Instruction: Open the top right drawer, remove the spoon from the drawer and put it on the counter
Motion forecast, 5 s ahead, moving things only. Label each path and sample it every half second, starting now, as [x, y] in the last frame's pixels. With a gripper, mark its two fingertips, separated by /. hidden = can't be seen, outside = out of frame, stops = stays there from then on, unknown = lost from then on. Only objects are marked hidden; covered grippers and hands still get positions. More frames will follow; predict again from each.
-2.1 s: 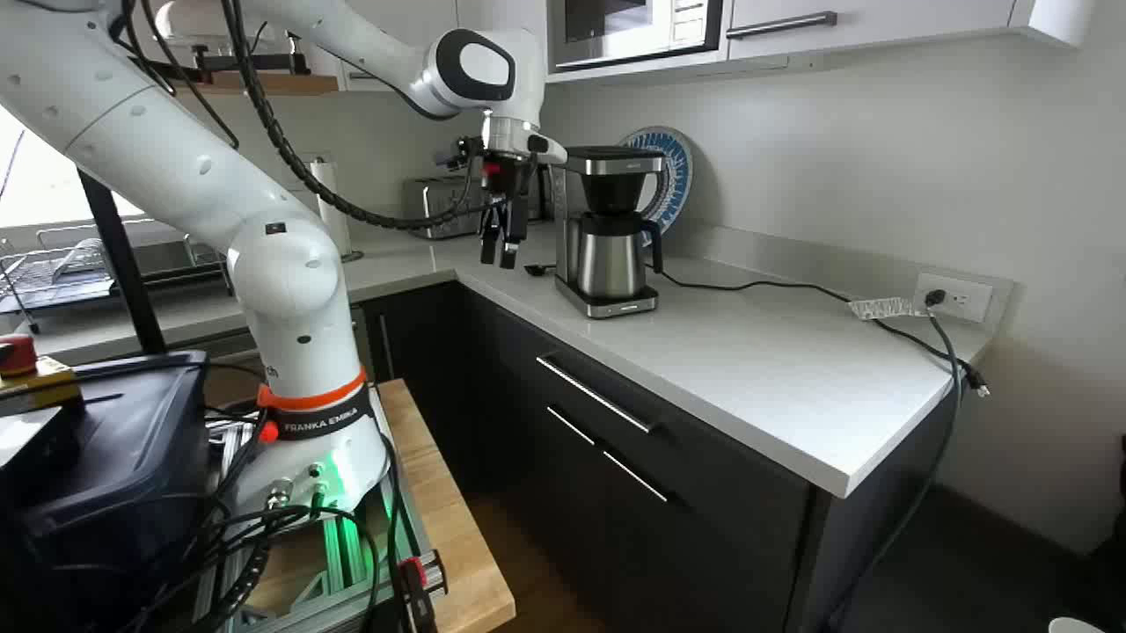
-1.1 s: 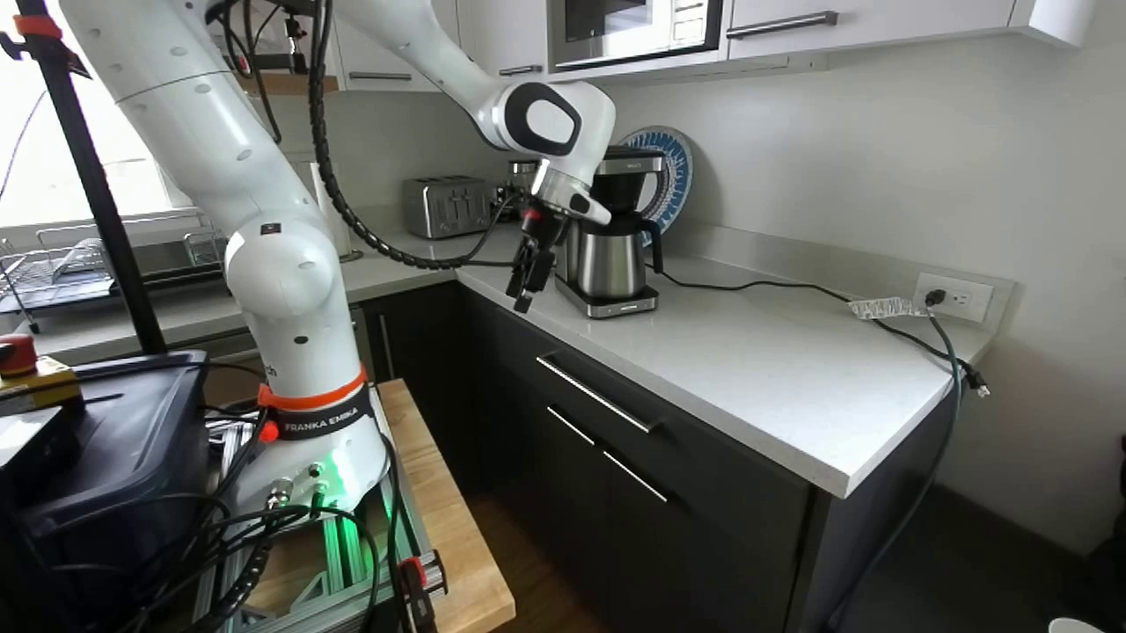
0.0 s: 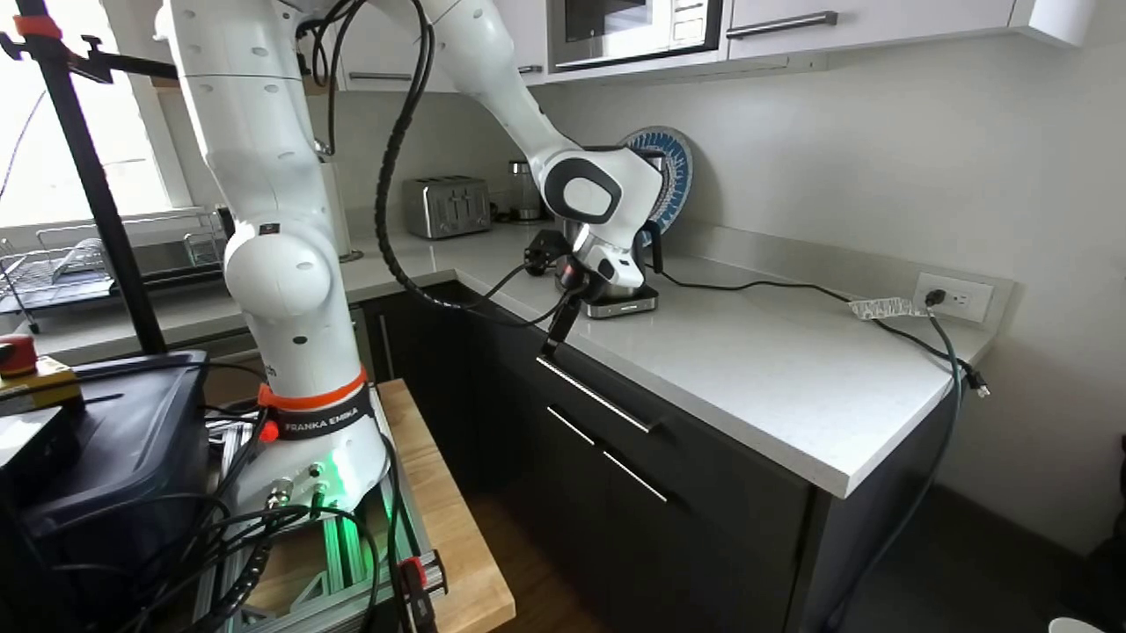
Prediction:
gripper: [547, 355]/[553, 334] [553, 394]/[569, 370] [552, 407]/[580, 381] [558, 401]/[588, 374] [557, 402]/[585, 376] [556, 410]/[583, 385] [553, 412]/[579, 388] [546, 414]/[574, 390] [526, 419]/[559, 397] stops

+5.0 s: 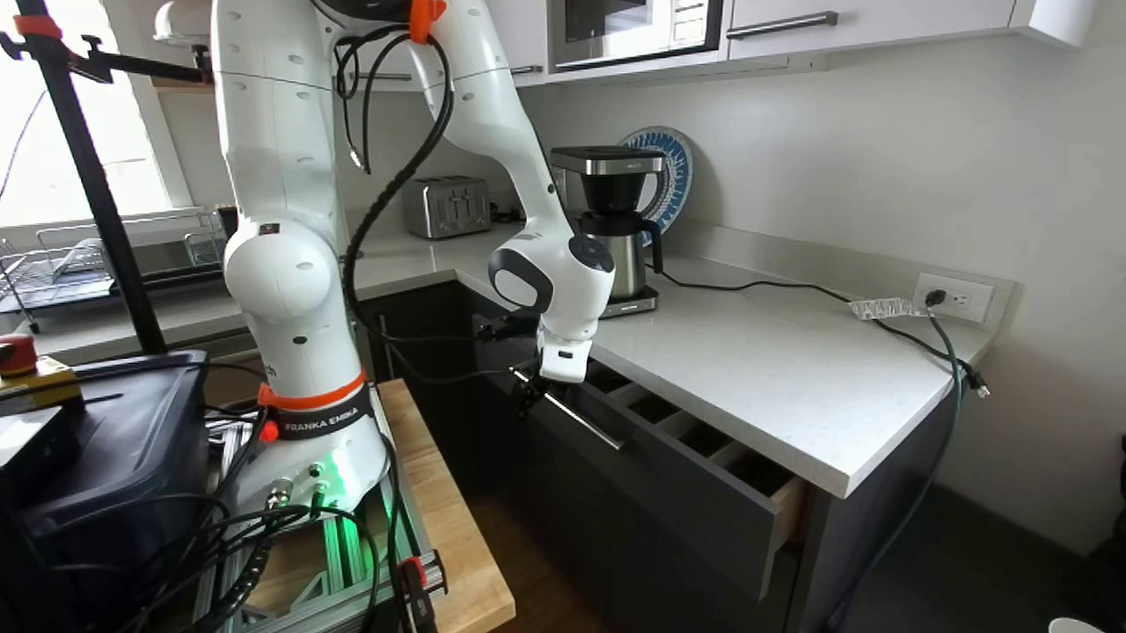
gripper: [521, 419]/[555, 398] [532, 424]/[564, 399] [540, 423]/[570, 396] [550, 420]/[577, 391] [560, 416]/[584, 385] [563, 402]/[587, 370] [571, 395]/[595, 364] [572, 400]/[595, 373] [565, 409]/[587, 385] [541, 416]/[564, 396] [512, 427]/[539, 409]

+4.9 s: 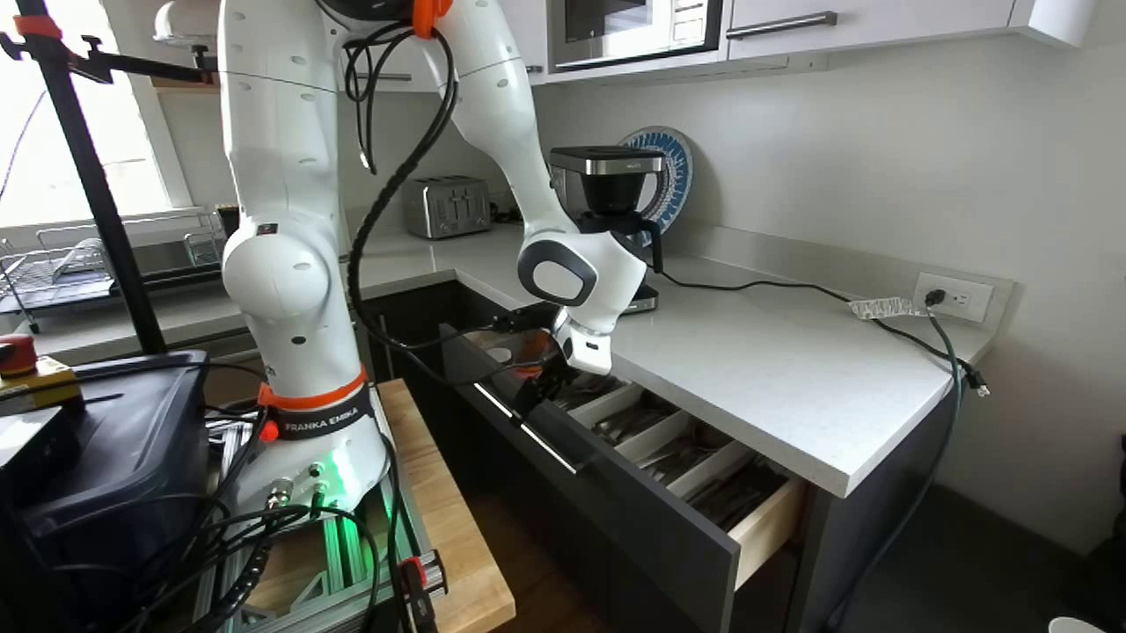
dark grey cutlery drawer: [602, 448] [591, 456] [583, 462] stops
silver spoon: [637, 410] [614, 420] [598, 428] stops
gripper: [516, 426]/[542, 408] [496, 433]/[525, 418] [543, 410]/[567, 390] [570, 385]/[584, 362] [589, 380]/[589, 358] [608, 388]/[590, 369] [604, 421]/[580, 400] [606, 425]/[579, 405] [603, 433]/[582, 418] [606, 439]/[588, 427] [602, 435]/[596, 430]

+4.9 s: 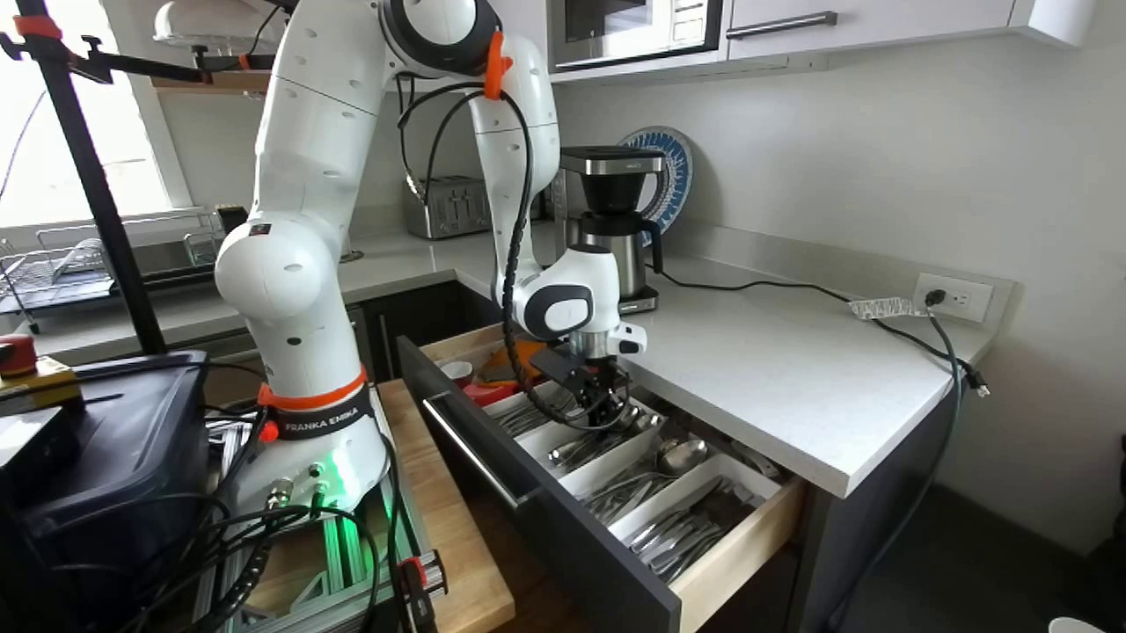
silver spoon: [595, 433] [596, 434] [596, 434] [596, 434] [593, 434] [591, 433] [590, 425] [596, 416] [616, 391] [648, 369] [667, 350]
gripper: [603, 436]/[594, 430] [603, 434]/[597, 431] [605, 436]/[597, 431] [602, 434]/[601, 432] [598, 435]/[596, 434] [585, 429]/[584, 427] [590, 429]/[590, 427] [595, 422]/[595, 421] [610, 406]/[610, 404] [664, 367]/[663, 366] [697, 309]/[696, 308]

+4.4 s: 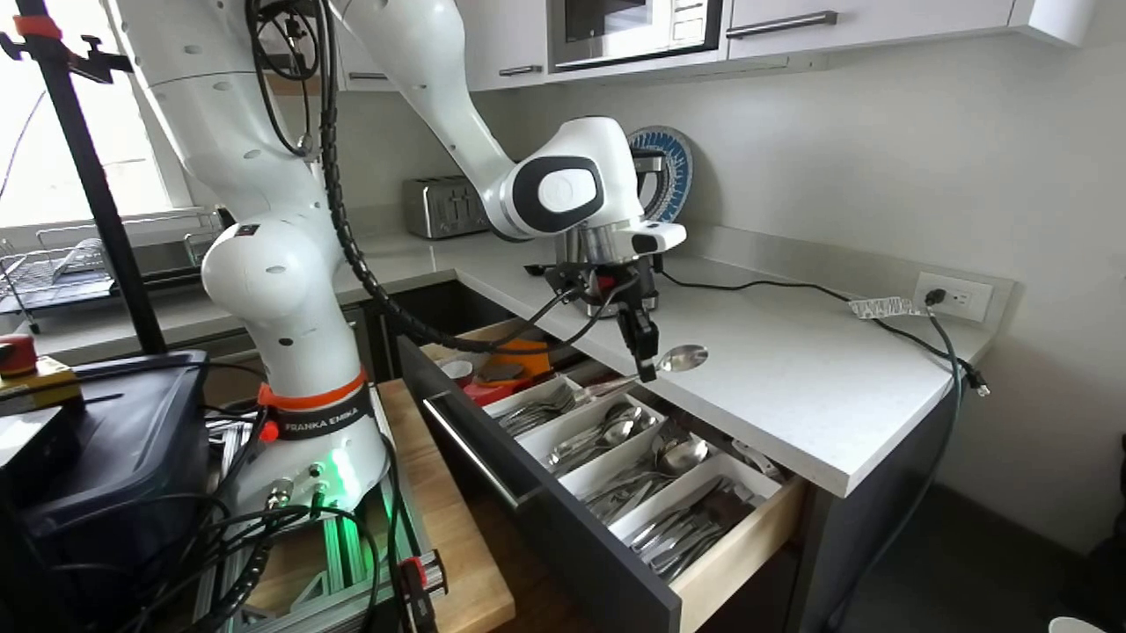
silver spoon: [644, 373] [663, 354] [682, 336] [701, 320] [704, 340] [708, 347] stops
gripper: [650, 380]/[649, 379] [692, 320]/[690, 320] [704, 297]/[702, 297] [707, 320]/[706, 320] [711, 340]/[709, 340] [715, 348]/[713, 347] [714, 350]/[712, 350] [713, 355]/[708, 355] [722, 354]/[695, 350] [731, 345]/[688, 338] [732, 333]/[688, 320]

